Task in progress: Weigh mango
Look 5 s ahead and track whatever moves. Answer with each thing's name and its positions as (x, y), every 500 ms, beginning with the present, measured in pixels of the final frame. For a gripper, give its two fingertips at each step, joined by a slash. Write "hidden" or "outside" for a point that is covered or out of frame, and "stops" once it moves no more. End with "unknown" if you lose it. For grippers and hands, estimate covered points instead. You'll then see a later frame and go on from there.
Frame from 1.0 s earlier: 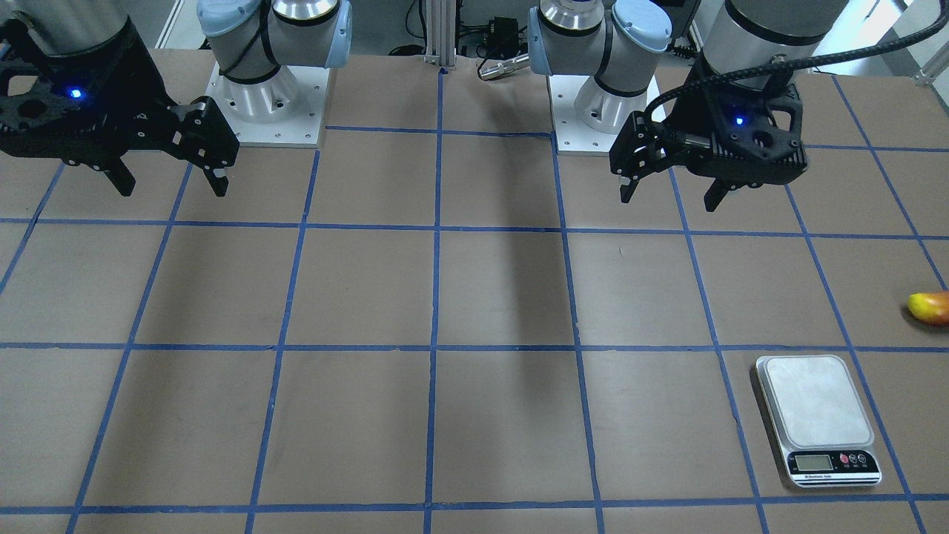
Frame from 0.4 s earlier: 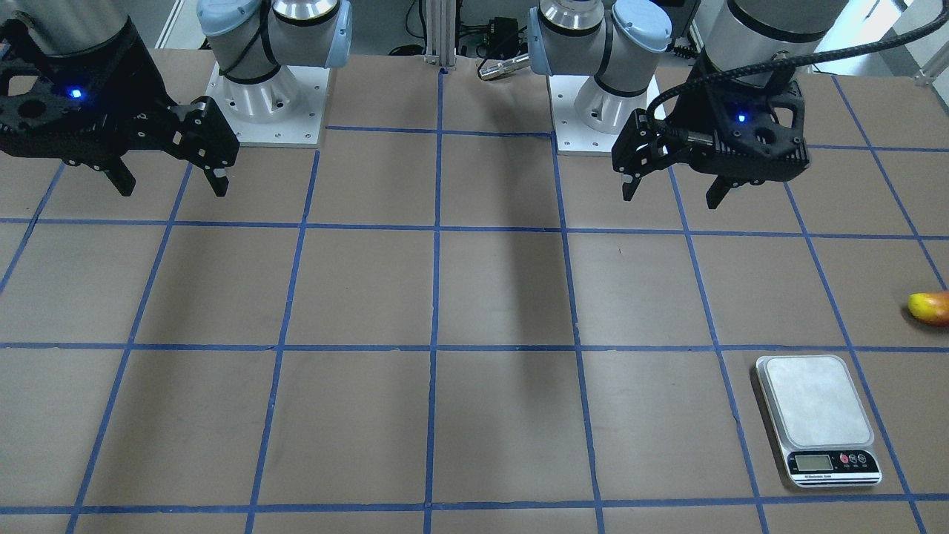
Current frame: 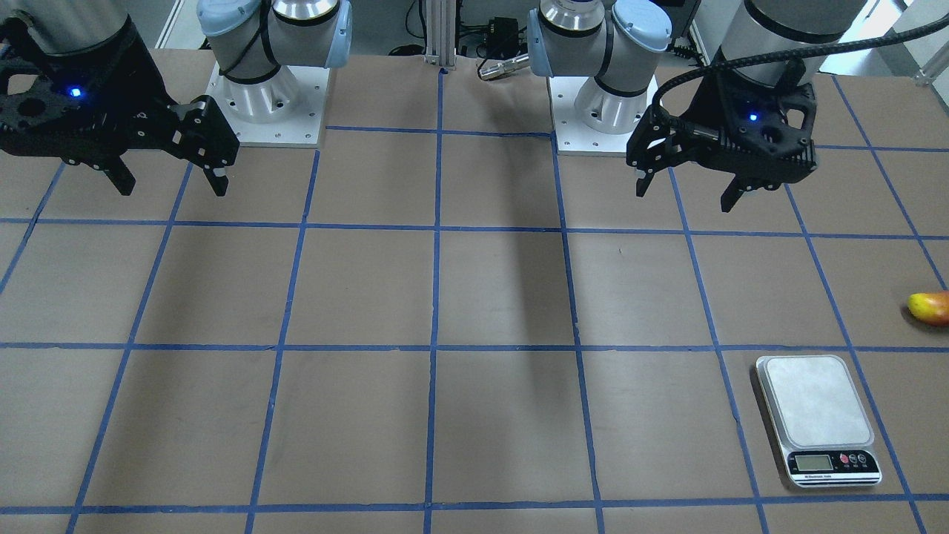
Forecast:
red-yellow mango: (943, 309) (943, 309) (943, 309) (943, 309) (943, 309) (943, 309) (943, 309) (943, 309) (946, 306) (947, 321) (947, 339)
robot's left gripper: (719, 205)/(642, 191) (796, 205)/(719, 180) (927, 198)/(854, 163) outside/(946, 192) outside outside outside outside/(932, 292) (940, 334)/(927, 302) outside/(947, 303) outside

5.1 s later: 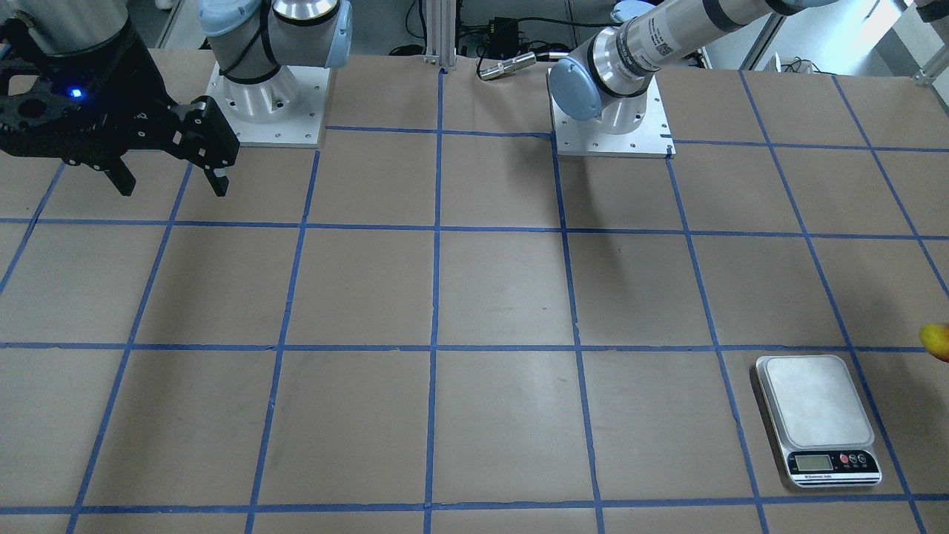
red-yellow mango: (947, 341) (906, 369) (866, 397) (855, 400) (846, 403) (838, 405) stops
robot's left gripper: outside/(944, 337) (904, 409)/(887, 371) (861, 423)/(843, 385) (844, 425)/(826, 388) (833, 431)/(816, 395) (838, 436)/(817, 390) (871, 424)/(842, 366) (923, 339)/(885, 280) (927, 245)/(873, 190) (896, 213)/(823, 175) (787, 204)/(712, 181)

